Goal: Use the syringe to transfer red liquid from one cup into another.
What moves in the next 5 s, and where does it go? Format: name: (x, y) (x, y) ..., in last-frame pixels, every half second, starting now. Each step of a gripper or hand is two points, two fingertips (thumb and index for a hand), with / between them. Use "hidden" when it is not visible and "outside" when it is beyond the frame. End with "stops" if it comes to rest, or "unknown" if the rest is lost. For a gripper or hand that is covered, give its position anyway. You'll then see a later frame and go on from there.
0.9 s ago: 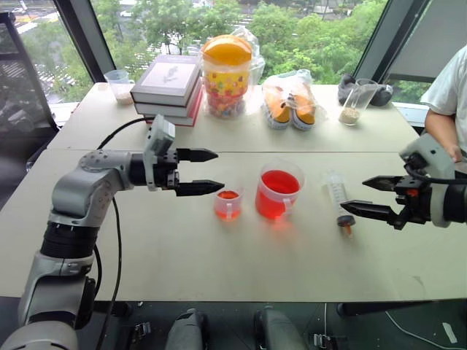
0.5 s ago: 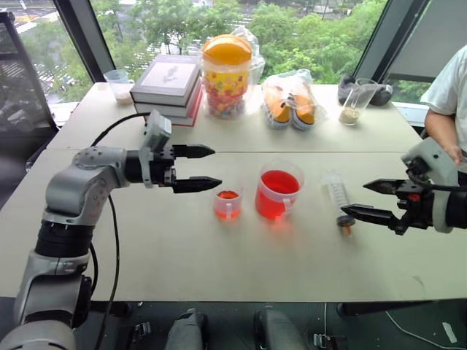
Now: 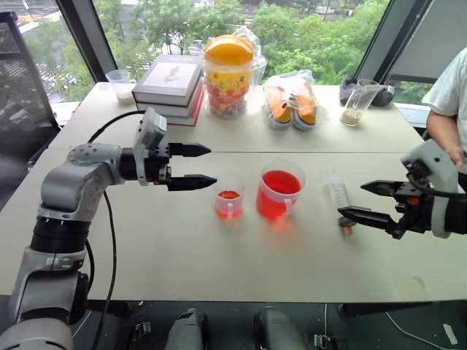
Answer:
clear plastic syringe: (339, 200) (339, 200) (341, 200) (343, 200) (328, 73) (298, 130) (286, 155) (283, 155) (281, 155) (284, 153) (285, 150)
left gripper: (212, 151)/(217, 180) (222, 149)/(228, 179) (222, 153)/(229, 183) (222, 156)/(230, 186) (223, 144)/(231, 174) (231, 129)/(236, 160) (263, 109)/(267, 143) (286, 124)/(290, 156) (293, 131)/(296, 134) (298, 125)/(300, 128) (298, 117)/(301, 124)
right gripper: (337, 209)/(360, 187) (330, 179)/(335, 177) (327, 186)/(333, 181) (324, 192)/(332, 184) (314, 58)/(337, 57) (285, 118)/(309, 115) (274, 148)/(298, 146) (270, 154)/(295, 147) (265, 151)/(290, 147) (268, 150)/(294, 148) (269, 150)/(296, 147)
human hand: (463, 161)/(458, 167) (454, 156)/(448, 160) (456, 157)/(449, 162) (457, 157)/(449, 162) outside (458, 160)/(449, 165) (462, 161)/(452, 166) stops

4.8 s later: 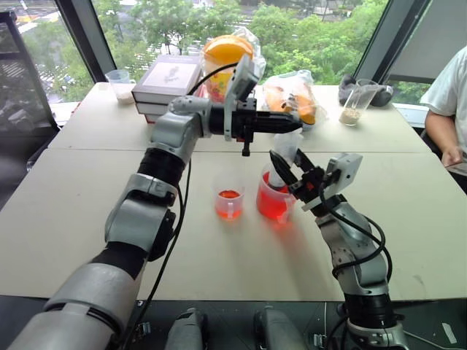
clear plastic syringe: (285, 152) (285, 148) (285, 145) (271, 130) (240, 126) (238, 138) (236, 151) (230, 153) (226, 150) (228, 144) (257, 150)
left gripper: (301, 121)/(303, 125) (294, 111)/(298, 123) (276, 102)/(282, 124) (232, 94)/(240, 122) (200, 92)/(211, 116) (220, 92)/(228, 113) (240, 93)/(244, 110) (237, 107)/(239, 112) (224, 112)/(228, 122) (210, 115)/(216, 137) (204, 132)/(209, 159)
right gripper: (269, 150)/(296, 148) (269, 149)/(296, 146) (270, 146)/(296, 141) (255, 132)/(281, 126) (223, 129)/(248, 122) (222, 140)/(246, 133) (221, 152)/(244, 144) (214, 149)/(238, 141) (211, 145)/(235, 137) (212, 139)/(237, 132) (241, 144)/(263, 137)

